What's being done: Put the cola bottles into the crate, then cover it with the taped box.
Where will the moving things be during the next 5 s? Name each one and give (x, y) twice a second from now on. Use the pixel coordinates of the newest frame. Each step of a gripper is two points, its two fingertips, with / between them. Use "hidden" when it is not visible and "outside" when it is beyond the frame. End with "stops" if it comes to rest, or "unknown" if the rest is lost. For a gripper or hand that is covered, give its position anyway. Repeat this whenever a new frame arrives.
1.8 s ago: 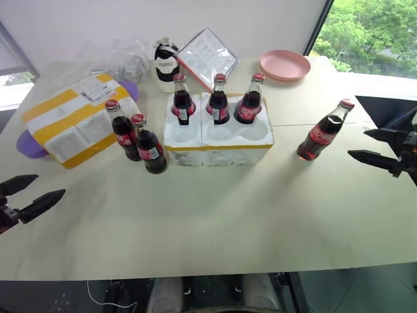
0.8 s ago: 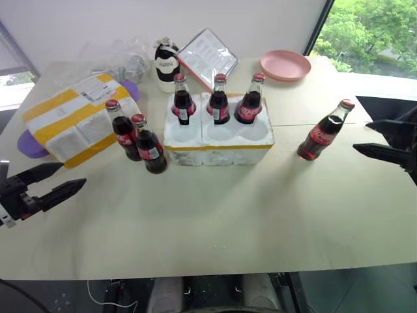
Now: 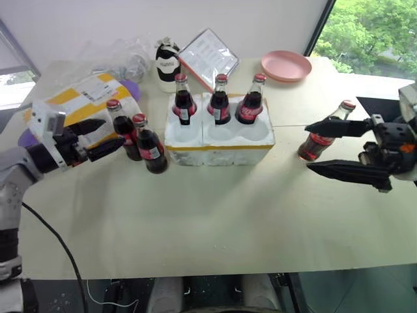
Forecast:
glass cola bottle: (126, 133) (126, 133) (126, 133) (125, 129) (107, 117) (93, 97) (110, 16) (218, 46) (236, 67) (235, 98) (234, 110)
left gripper: (106, 121)/(126, 139) (114, 126)/(134, 142) (121, 126)/(140, 140) (123, 128)/(141, 138) (106, 116)/(125, 127) (93, 98)/(112, 112) (106, 11)/(129, 33) (220, 47)/(234, 68) (237, 70)/(250, 84) (237, 100)/(248, 112) (235, 110)/(246, 121)
right gripper: (304, 128)/(306, 165) (303, 126)/(300, 160) (302, 125)/(298, 158) (300, 123)/(295, 158) (296, 123)/(291, 157) (292, 123)/(288, 156) (296, 128)/(291, 158) (304, 136)/(296, 164) (308, 121)/(293, 149) (303, 125)/(292, 153) (301, 127)/(290, 155)

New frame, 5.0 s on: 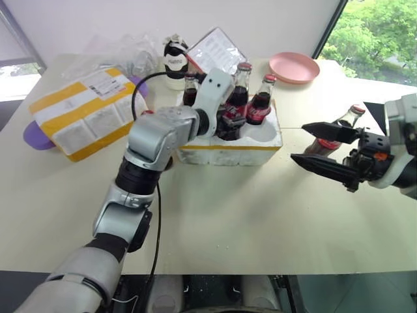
glass cola bottle: (234, 110) (229, 127) (225, 127) stops
glass cola bottle: (152, 145) (152, 145) (152, 145) (152, 145) (152, 145) (152, 145) (150, 146) (159, 101) (179, 92) (190, 117) (191, 125)
left gripper: (235, 110)/(246, 121) (227, 91)/(249, 112) (148, 89)/(166, 113) (128, 113)/(142, 138) (142, 133)/(154, 157) (154, 138)/(166, 159) (154, 141)/(166, 159) (163, 102)/(176, 119) (181, 94)/(195, 111) (186, 112)/(198, 131) (176, 120)/(185, 144)
right gripper: (301, 127)/(290, 155) (302, 123)/(291, 152) (298, 122)/(288, 149) (296, 122)/(287, 148) (297, 127)/(290, 156) (297, 133)/(293, 165) (297, 135)/(293, 167) (298, 136)/(293, 167) (301, 138)/(293, 167) (306, 135)/(294, 161) (333, 141)/(313, 158)

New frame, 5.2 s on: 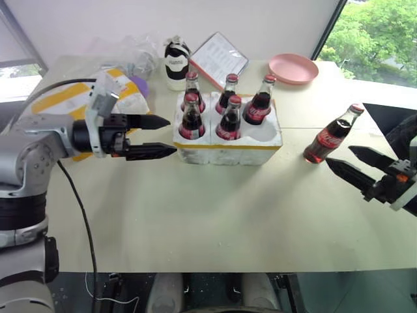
glass cola bottle: (326, 134) (326, 134) (324, 127) (318, 108) (311, 90) (284, 99) (266, 113) (256, 126) stops
plastic-wrapped booklet: (218, 62) (217, 66) (217, 72) (215, 70) stops
left gripper: (171, 123)/(177, 149) (180, 120)/(191, 147) (180, 120)/(191, 147) (180, 122)/(192, 150) (181, 125)/(193, 153) (179, 124)/(192, 152) (178, 122)/(191, 151) (176, 120)/(190, 149) (69, 158)/(103, 168) (7, 171)/(36, 180) (6, 141)/(24, 153)
right gripper: (349, 147)/(326, 158) (353, 140)/(330, 142) (338, 131)/(317, 133) (323, 110)/(302, 117) (308, 89)/(287, 100) (282, 100)/(262, 110) (267, 112)/(248, 123) (261, 115)/(241, 132) (297, 102)/(281, 123) (300, 103)/(292, 132) (297, 101)/(290, 132)

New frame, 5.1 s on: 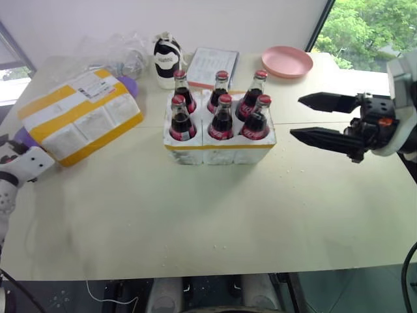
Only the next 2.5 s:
white foam box with yellow tape: (83, 118) (83, 116) (88, 57) (125, 5) (210, 47) (228, 87)
left gripper: (8, 134)/(23, 146) (25, 132)/(34, 141) (14, 67)/(22, 77) (31, 3)/(38, 15) (122, 31)/(126, 41) (154, 69)/(156, 78)
right gripper: (298, 100)/(290, 131) (300, 98)/(289, 128) (307, 102)/(295, 130) (313, 106)/(300, 132) (316, 103)/(300, 128) (318, 101)/(300, 125)

